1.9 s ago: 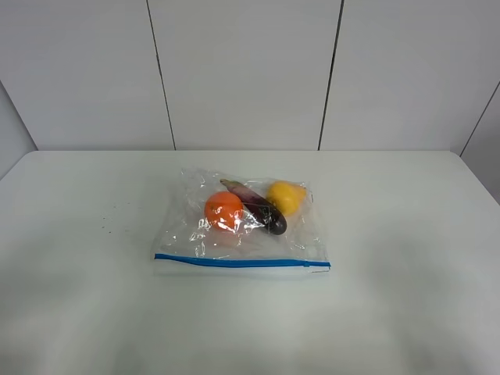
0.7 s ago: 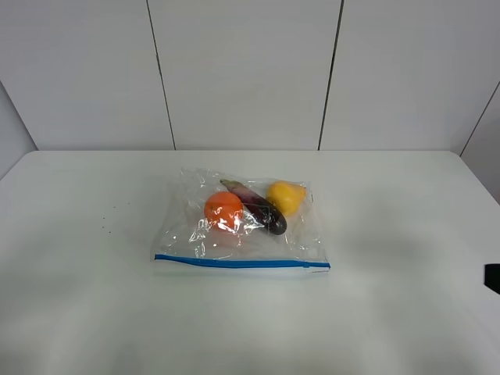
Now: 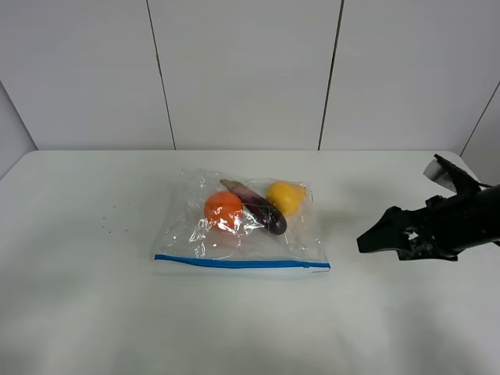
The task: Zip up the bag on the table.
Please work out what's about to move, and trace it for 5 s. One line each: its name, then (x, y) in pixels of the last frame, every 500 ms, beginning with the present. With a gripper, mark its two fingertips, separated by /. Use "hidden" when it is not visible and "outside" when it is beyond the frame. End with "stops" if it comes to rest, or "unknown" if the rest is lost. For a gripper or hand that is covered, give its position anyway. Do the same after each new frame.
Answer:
right gripper: (358, 245)/(398, 253) (351, 235)/(370, 252) (346, 232)/(356, 255) (341, 229)/(351, 254) (324, 229)/(334, 253) (310, 230)/(321, 254) (318, 232)/(330, 256) (325, 234)/(337, 258) (322, 234)/(335, 258) (305, 235)/(320, 258) (290, 238)/(307, 257)

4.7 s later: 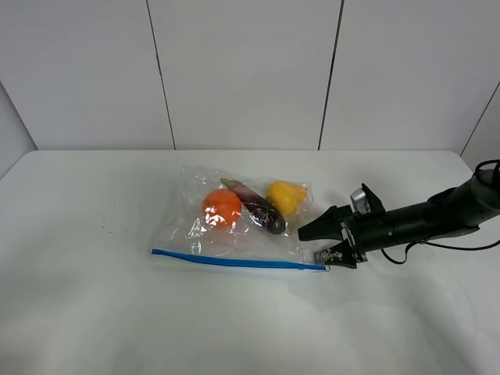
right gripper: (298, 235)/(314, 258) (286, 239)/(303, 257) (287, 241)/(301, 255) (290, 244)/(300, 253) (293, 246)/(299, 251) (295, 248)/(298, 250) (295, 248)/(298, 250) (295, 242)/(298, 245) (295, 227)/(298, 229) stops

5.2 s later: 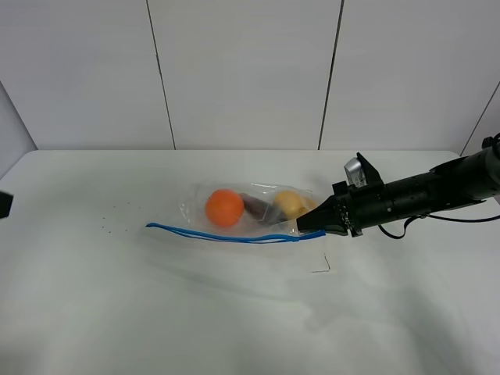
left gripper: outside outside (151, 114)/(178, 122) (222, 155)/(244, 161) (255, 175)/(273, 182) (272, 181)/(283, 185) (275, 185)/(278, 185) (276, 189)/(279, 189) (277, 188)/(280, 188) (281, 188)/(284, 188) (276, 187)/(279, 187)

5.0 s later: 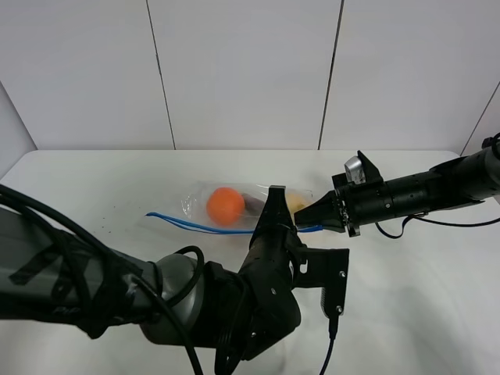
left gripper: (276, 187)/(279, 187) (235, 176)/(238, 176) (201, 194)/(204, 194) (168, 191)/(172, 191) (148, 184)/(151, 184) (130, 179)/(133, 179) (122, 178)/(128, 181) (116, 176)/(132, 187) (108, 176)/(124, 181) (108, 196)/(128, 187) (75, 188)/(98, 180)
right gripper: (295, 219)/(297, 222) (295, 219)/(297, 223) (295, 223)/(298, 226) (295, 223)/(298, 227) (294, 223)/(297, 227) (294, 224)/(297, 227) (295, 226)/(298, 229) (296, 227)/(298, 230) stops

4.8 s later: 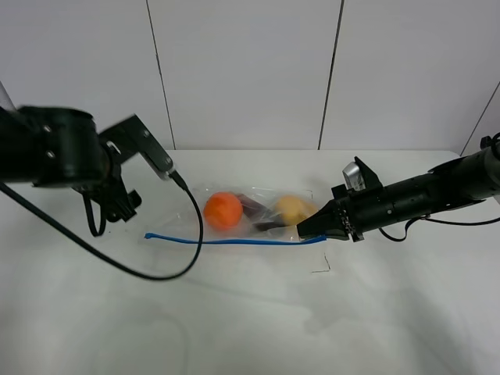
clear zip bag with blue zipper holding produce: (241, 217) (241, 218) (241, 220) (241, 220) (241, 221) (241, 221) (241, 222) (241, 222) (241, 222) (242, 225) (242, 228)
left gripper: (112, 216)/(136, 197) (36, 161)/(60, 163) (12, 177)/(32, 179) outside outside outside outside outside outside outside outside
right gripper: (297, 230)/(299, 233) (297, 231)/(299, 234) (297, 232)/(300, 235) (298, 233)/(300, 236) (298, 233)/(300, 236) (298, 234)/(300, 237) (298, 234)/(300, 237) (298, 234)/(300, 237) (297, 234)/(300, 238) (292, 227)/(308, 243) (291, 226)/(313, 246)

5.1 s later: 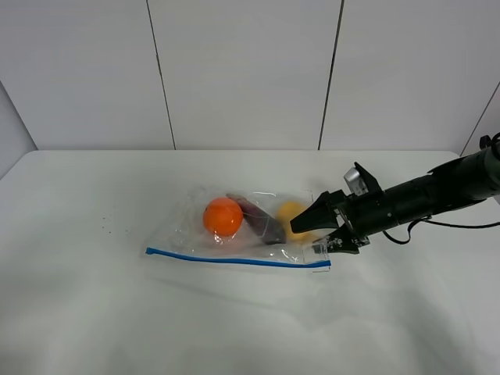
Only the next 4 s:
right gripper: (291, 227)/(313, 246) (301, 239)/(329, 254) (343, 237)/(382, 244) (385, 236)/(434, 234) (423, 244)/(468, 246) (447, 257)/(477, 271) outside outside outside

